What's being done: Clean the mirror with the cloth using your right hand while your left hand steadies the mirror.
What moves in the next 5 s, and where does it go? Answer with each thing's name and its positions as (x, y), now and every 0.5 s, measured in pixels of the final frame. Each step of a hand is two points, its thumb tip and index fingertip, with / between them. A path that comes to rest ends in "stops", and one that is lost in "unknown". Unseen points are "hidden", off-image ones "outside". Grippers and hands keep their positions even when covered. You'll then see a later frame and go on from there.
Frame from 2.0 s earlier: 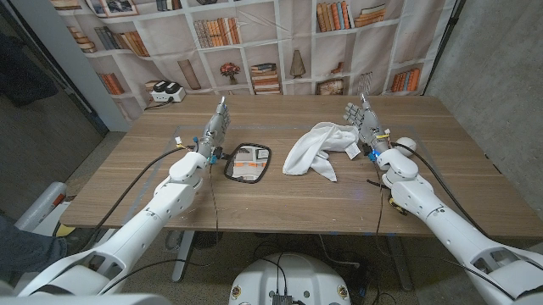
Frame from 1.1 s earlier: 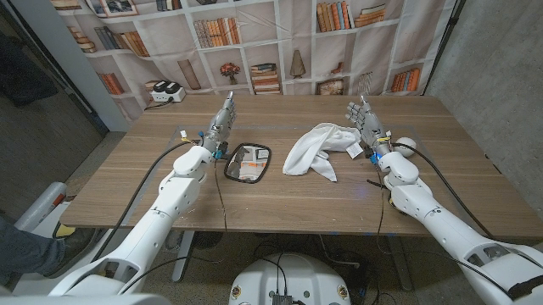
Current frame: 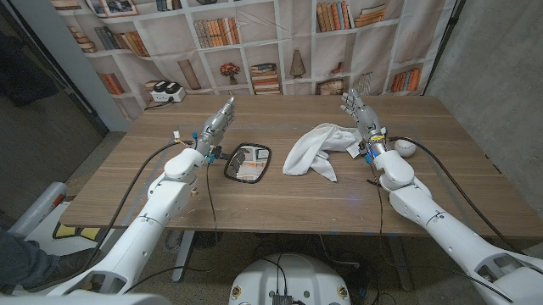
left robot hand: (233, 97)/(233, 103) (231, 98)/(231, 103) (230, 102)/(228, 106) (230, 105)/(224, 109) (231, 108)/(223, 111) (233, 109)/(225, 111) (236, 110)/(227, 112) (239, 110)/(231, 111) stops
right robot hand: (352, 90)/(344, 93) (339, 93)/(340, 91) (332, 98)/(336, 94) (324, 102)/(332, 96) (318, 108)/(329, 99) (314, 114)/(327, 102) (310, 121)/(326, 105) (309, 128)/(326, 110) (309, 136)/(327, 117) (311, 144)/(327, 125) (313, 150)/(327, 132)

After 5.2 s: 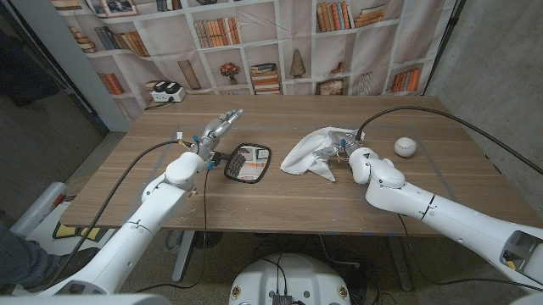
white cloth: (318, 152) (321, 153) (323, 155) (326, 156) (326, 156) (324, 154) (320, 150) (317, 146) (313, 143) (309, 141) (309, 141)
left robot hand: (243, 109)/(234, 110) (243, 109)/(234, 110) (243, 109)/(234, 110) (242, 108)/(234, 109) (242, 109)/(233, 109) (241, 115)/(231, 113) (239, 123)/(228, 117) (237, 131)/(225, 121) (234, 140)/(221, 128) (230, 148)/(216, 136) (233, 154)/(216, 144)
right robot hand: (314, 152)/(327, 136) (317, 155)/(327, 141) (321, 153)/(327, 145) (322, 152)/(327, 146) (322, 152)/(326, 146) (320, 149)/(324, 143) (317, 144)/(321, 138) (313, 138)/(318, 133) (309, 135)/(314, 129) (306, 132)/(311, 126) (305, 132)/(310, 126)

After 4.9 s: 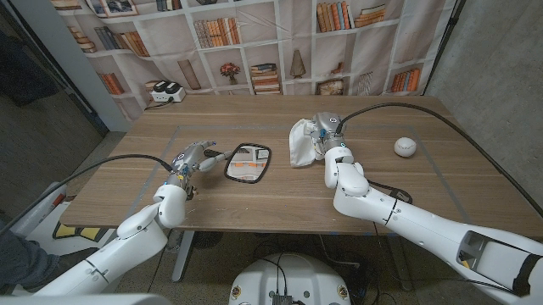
white cloth: (309, 141) (309, 141) (309, 141) (309, 140) (303, 138) (290, 141) (278, 147) (267, 155) (263, 158) (263, 160) (261, 165)
left robot hand: (232, 152)/(216, 143) (234, 159)/(217, 149) (238, 162)/(223, 154) (241, 163)/(227, 155) (243, 161)/(228, 155) (245, 164)/(231, 157) (244, 167)/(231, 157) (241, 168)/(231, 156) (233, 167)/(230, 155) (230, 168)/(230, 155) (230, 170)/(232, 155)
right robot hand: (305, 132)/(310, 126) (305, 132)/(310, 126) (306, 132)/(311, 126) (306, 131)/(311, 125) (299, 128)/(303, 122) (286, 129)/(288, 122) (273, 134)/(276, 127) (261, 141)/(262, 134) (255, 144)/(257, 138) (254, 148)/(256, 141) (251, 154)/(253, 146)

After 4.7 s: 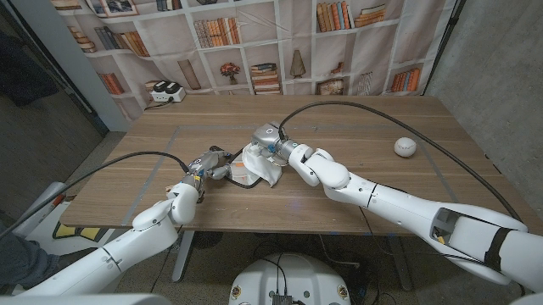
black-framed hand mirror: (245, 166) (247, 164) (248, 166) (249, 167) (249, 166) (249, 164) (250, 157) stops
white cloth: (262, 162) (260, 168) (257, 172) (256, 171) (253, 170) (253, 167) (255, 160) (259, 159) (260, 159) (262, 160) (256, 160)
left robot hand: (229, 169)/(231, 155) (230, 170)/(232, 154) (231, 170)/(235, 153) (232, 170)/(235, 153) (232, 170)/(235, 153) (232, 171)/(235, 154) (232, 169)/(235, 153) (235, 169)/(238, 152) (238, 168)/(238, 154) stops
right robot hand: (253, 150)/(255, 142) (249, 156)/(251, 148) (243, 164)/(243, 155) (239, 164)/(239, 155) (236, 162)/(236, 154) (235, 159)/(235, 151) (241, 151)/(242, 142) (244, 149)/(245, 141) (246, 149)/(247, 141) (248, 151)/(249, 142) (241, 151)/(242, 142)

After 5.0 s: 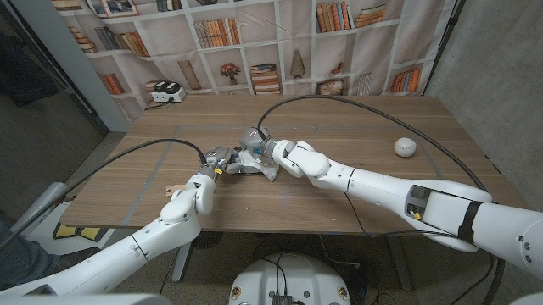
white cloth: (256, 160) (262, 156) (269, 155) (274, 157) (272, 162) (267, 163) (265, 160) (271, 156) (273, 159) (268, 163) (269, 160)
right robot hand: (241, 151)/(242, 142) (247, 147)/(248, 139) (254, 146)/(255, 137) (259, 148)/(261, 139) (258, 152)/(260, 143) (252, 154)/(253, 145) (251, 152)/(252, 143) (258, 147)/(260, 138) (261, 149)/(262, 141) (255, 154)/(256, 145) (257, 151)/(258, 142)

